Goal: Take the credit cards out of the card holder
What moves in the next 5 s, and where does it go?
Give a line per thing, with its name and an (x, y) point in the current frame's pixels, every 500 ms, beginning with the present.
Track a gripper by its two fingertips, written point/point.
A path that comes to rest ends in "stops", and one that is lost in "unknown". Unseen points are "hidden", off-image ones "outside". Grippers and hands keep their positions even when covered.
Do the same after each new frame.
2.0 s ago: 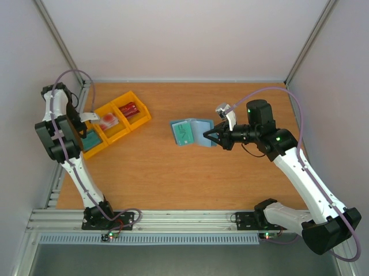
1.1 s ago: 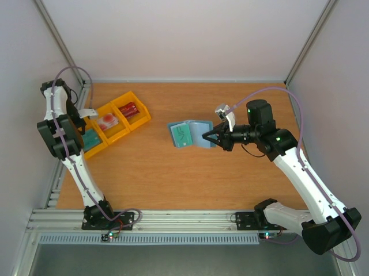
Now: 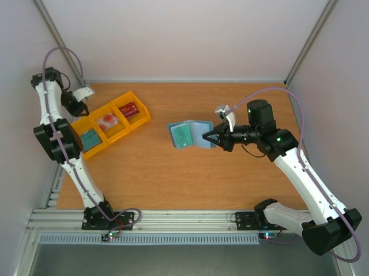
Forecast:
blue card holder: (191, 134) (194, 131) (192, 131) (187, 137) (184, 134) (185, 137) (186, 140) (188, 143) (189, 144) (192, 143) (193, 143)
teal VIP card: (182, 135) (185, 131) (182, 131) (176, 137) (174, 136) (175, 140) (178, 143) (182, 147) (185, 148) (191, 145) (192, 145)
robot's left gripper: (84, 110)/(88, 115) (116, 98)/(129, 113) (172, 134)/(178, 149) (178, 137)/(179, 141) (175, 136)/(175, 136) (179, 143)/(179, 143) (181, 147)/(181, 148) (183, 149)/(183, 151) (183, 145)/(183, 149) stops
robot's right gripper: (204, 136)/(204, 134) (206, 133)/(207, 131) (204, 134)/(205, 132) (200, 141)/(200, 139) (212, 122)/(216, 116) (183, 143)/(184, 139) (186, 144)/(186, 140) (187, 147)/(187, 147) (193, 143)/(193, 143) (198, 143)/(198, 143) (199, 144)/(199, 144)

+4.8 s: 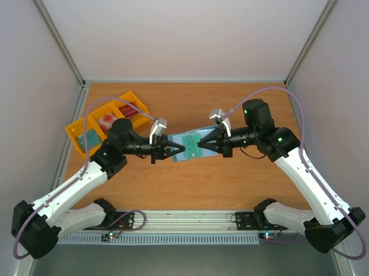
blue card holder: (193, 143) (191, 142) (192, 142) (190, 143) (189, 152) (194, 166) stops
teal VIP card: (192, 145) (191, 144) (194, 144) (201, 141) (212, 135) (209, 132) (203, 112) (193, 95) (182, 93) (177, 95) (175, 117)
robot's left gripper: (184, 147)/(184, 147) (183, 147)/(183, 148) (183, 147)/(183, 148) (182, 147)/(182, 148) (181, 155)/(182, 155) (170, 159)/(183, 157) (157, 125)/(167, 141) (165, 115)/(167, 124) (176, 104)/(175, 107) (176, 101)/(176, 101) (172, 124)/(172, 124)
robot's right gripper: (199, 143)/(199, 143) (196, 146)/(196, 144) (198, 149)/(198, 148) (205, 146)/(205, 146) (220, 137)/(220, 137) (217, 142)/(217, 142) (206, 115)/(206, 115) (193, 98)/(193, 98) (184, 99)/(184, 99) (179, 102)/(179, 102) (201, 123)/(208, 105)

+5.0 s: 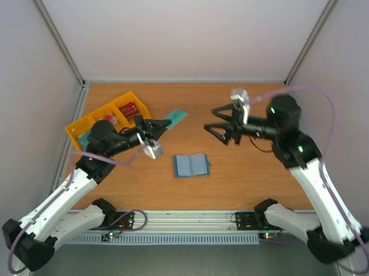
teal VIP card: (175, 119) (184, 133) (185, 133) (187, 133) (186, 131) (182, 133) hidden hidden hidden hidden hidden
robot's left gripper: (171, 122)/(171, 122) (176, 132)/(177, 132) (178, 133)/(178, 133) (180, 132)/(180, 132) (176, 120)/(181, 138) (169, 133)/(170, 150) (170, 141)/(170, 151) (169, 144)/(169, 144) (94, 125)/(94, 125) (86, 130)/(86, 130) (88, 136)/(88, 136)
robot's right gripper: (205, 129)/(212, 108) (199, 137)/(200, 117) (198, 145)/(198, 122) (197, 139)/(197, 126) (198, 128)/(198, 128) (188, 143)/(188, 142) (181, 147)/(181, 146) (181, 147)/(180, 143) (190, 144)/(196, 118) stops

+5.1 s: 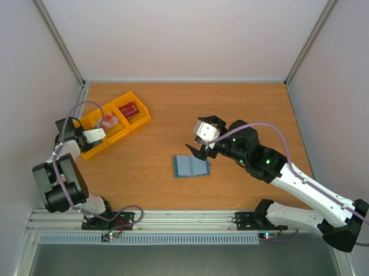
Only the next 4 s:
robot's left gripper: (87, 136)/(87, 136) (85, 133)/(85, 133) (87, 133)/(90, 139) (87, 121)/(96, 137) (94, 106)/(114, 118) (96, 123)/(118, 121) (99, 124)/(121, 124) (105, 129)/(126, 128) (105, 125)/(126, 124)
robot's right gripper: (190, 144)/(196, 118) (190, 148)/(195, 121) (190, 149)/(195, 122) (190, 150)/(195, 123) (227, 111)/(249, 95) (266, 132)/(289, 135) (256, 136)/(277, 137) (242, 132)/(262, 127) (241, 130)/(260, 124)

